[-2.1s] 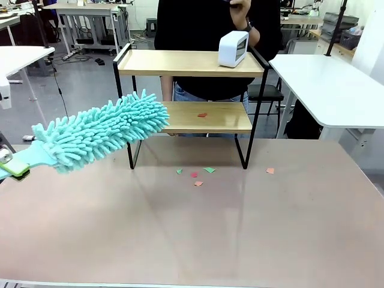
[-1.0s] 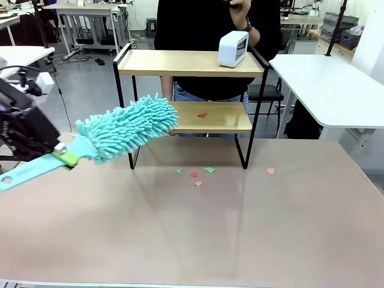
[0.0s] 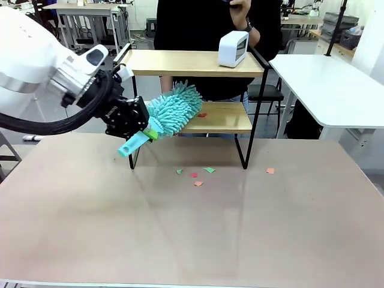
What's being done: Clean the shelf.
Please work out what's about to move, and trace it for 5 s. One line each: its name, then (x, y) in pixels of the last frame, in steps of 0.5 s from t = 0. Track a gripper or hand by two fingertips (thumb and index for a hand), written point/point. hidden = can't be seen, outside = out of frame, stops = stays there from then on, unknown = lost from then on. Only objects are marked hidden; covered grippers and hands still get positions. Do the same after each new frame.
turquoise microfiber duster: (167, 116) (174, 116) (184, 125) (187, 145) (178, 148) (89, 100) (23, 60) (15, 72) (22, 80) (30, 70) (37, 60)
red paper scrap: (202, 115) (203, 115) (231, 125) (238, 179) stops
black cup: (230, 1) (230, 1) (230, 1) (231, 1) (231, 1) (231, 2) (226, 30) (221, 76) (221, 95) (222, 97) (223, 99)
hand on the right: (244, 0)/(230, 2) (244, 0)/(230, 3) (244, 0)/(230, 3) (246, 0)/(232, 2) (246, 0)/(232, 2) (245, 0)/(231, 1) (239, 24)/(227, 28) (219, 69)/(228, 70) (217, 95)/(234, 96) (231, 106)/(241, 112) (246, 117)/(248, 128)
robot's left gripper: (149, 138)/(146, 140) (156, 137)/(153, 139) (160, 147)/(158, 149) (138, 165)/(136, 167) (115, 165)/(114, 167) outside outside outside outside outside outside

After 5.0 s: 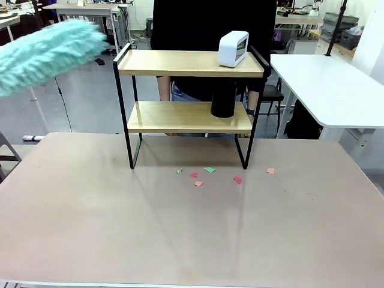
turquoise microfiber duster: (37, 60) (78, 95) (86, 132) (111, 202) (129, 165) (141, 166) (156, 173) (163, 169) (161, 167) (161, 168) (161, 170)
hand on the right: (246, 117)/(248, 128) (245, 122)/(245, 133) (244, 122)/(244, 133) (244, 124)/(244, 134) (244, 124)/(244, 134) (244, 124)/(244, 134) (244, 124)/(244, 134) outside outside outside outside
robot's left gripper: outside outside outside outside (16, 133)/(22, 139) (29, 137)/(34, 142) (51, 143)/(54, 148) (57, 140)/(60, 145) (55, 138)/(58, 143) (53, 142)/(56, 147) (55, 143)/(56, 145)
robot's right gripper: outside (372, 145)/outside (369, 142)/outside (289, 128)/(288, 102) (247, 162)/(242, 132) (232, 169)/(230, 135) (201, 190)/(196, 154) (198, 205)/(189, 174) (194, 206)/(192, 202) stops

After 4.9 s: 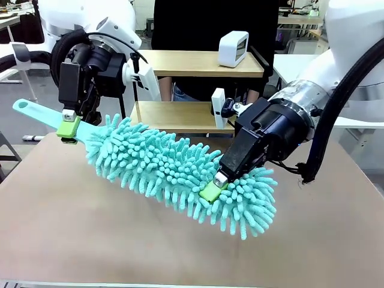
turquoise microfiber duster: (161, 169) (161, 172) (166, 175) (261, 161) (348, 33) (373, 27) (369, 79) (367, 108) (367, 107) (366, 106) (365, 104)
hand on the right: outside outside outside outside (241, 133)/(245, 137) (247, 133)/(251, 137) (268, 88)/(277, 95) (344, 92)/(319, 104) (371, 76)/(335, 99) (348, 82)/(337, 89) (349, 79)/(338, 88)
robot's left gripper: (54, 142)/(57, 147) (44, 127)/(66, 157) (33, 120)/(57, 151) outside/(6, 115) outside outside (7, 63)/(23, 95) outside/(12, 87) stops
robot's right gripper: (194, 205)/(192, 200) (195, 207)/(193, 202) (199, 207)/(197, 202) (302, 190)/(304, 184) outside outside outside outside outside outside outside

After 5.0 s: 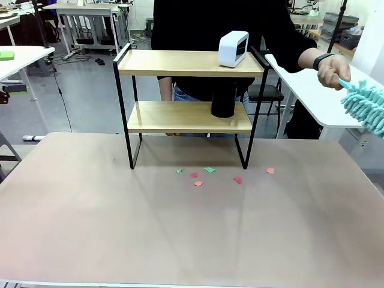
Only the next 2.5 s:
turquoise microfiber duster: (365, 104) (357, 102) (301, 51) (246, 14) (233, 15) (230, 17)
hand on the left: (178, 134)/(172, 137) (178, 134)/(171, 137) (177, 134)/(170, 137) (171, 134)/(164, 136) (162, 133)/(154, 135) (158, 133)/(150, 135)
hand on the right: (349, 79)/(338, 88) (335, 76)/(325, 84) (289, 59)/(282, 65) outside outside outside
robot's right gripper: outside outside outside (328, 138)/(339, 94) (307, 139)/(313, 99) (311, 137)/(318, 96)

